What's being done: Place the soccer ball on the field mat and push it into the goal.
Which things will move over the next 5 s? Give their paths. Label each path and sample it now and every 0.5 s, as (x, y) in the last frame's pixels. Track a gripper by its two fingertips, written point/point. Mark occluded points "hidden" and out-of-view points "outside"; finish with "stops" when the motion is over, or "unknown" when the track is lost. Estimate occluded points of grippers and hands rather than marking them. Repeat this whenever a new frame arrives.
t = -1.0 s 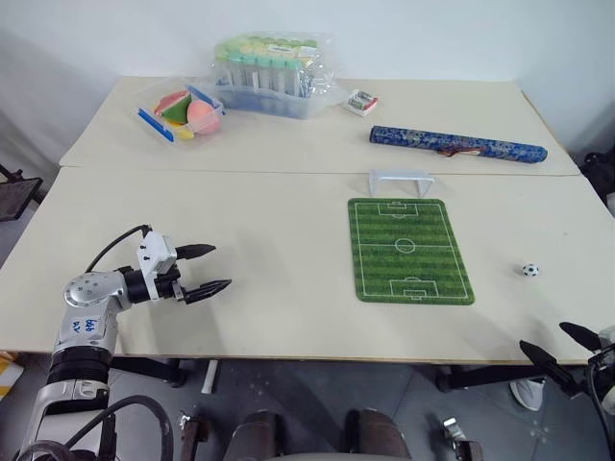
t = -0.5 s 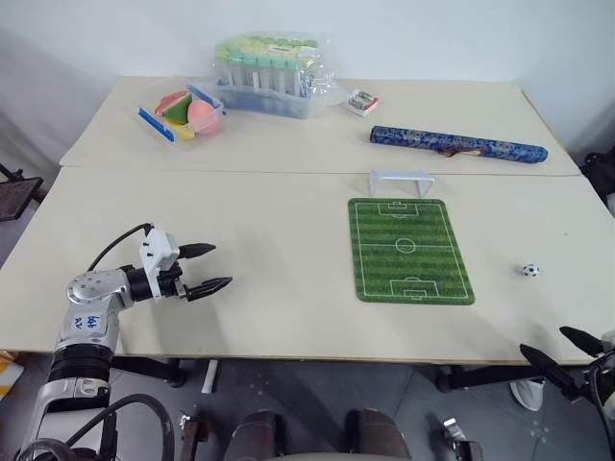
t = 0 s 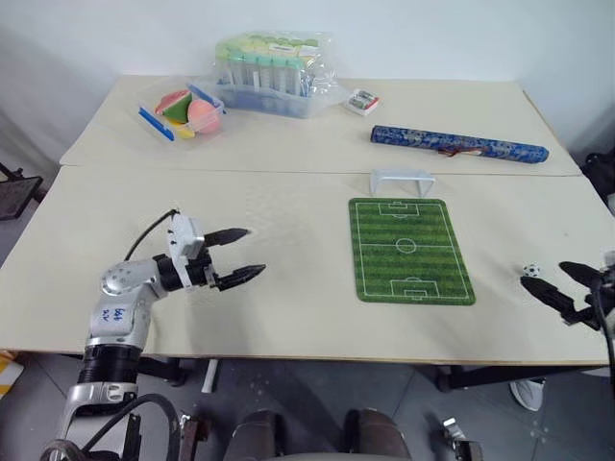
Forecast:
small black and white soccer ball: (530, 270) (518, 271) (502, 271) (441, 260) (407, 279) (410, 281) (407, 284) hidden (407, 284) (407, 231) (400, 186)
left gripper: (250, 231)/(266, 266) (260, 242)/(275, 279) (262, 245)/(277, 283) (273, 246)/(286, 285) (267, 251)/(280, 292) (266, 253)/(279, 293) (265, 249)/(279, 288) (268, 247)/(280, 288) (266, 252)/(277, 293) (268, 214)/(286, 252) (278, 201)/(296, 240)
right gripper: (520, 278)/(558, 263) (498, 276)/(526, 266) (484, 273)/(501, 265) (426, 264)/(432, 253) (396, 283)/(399, 271) (398, 287)/(401, 274) (396, 291)/(399, 272) (389, 289)/(392, 281) (394, 292)/(396, 287) (409, 218)/(410, 214) (439, 212)/(440, 207)

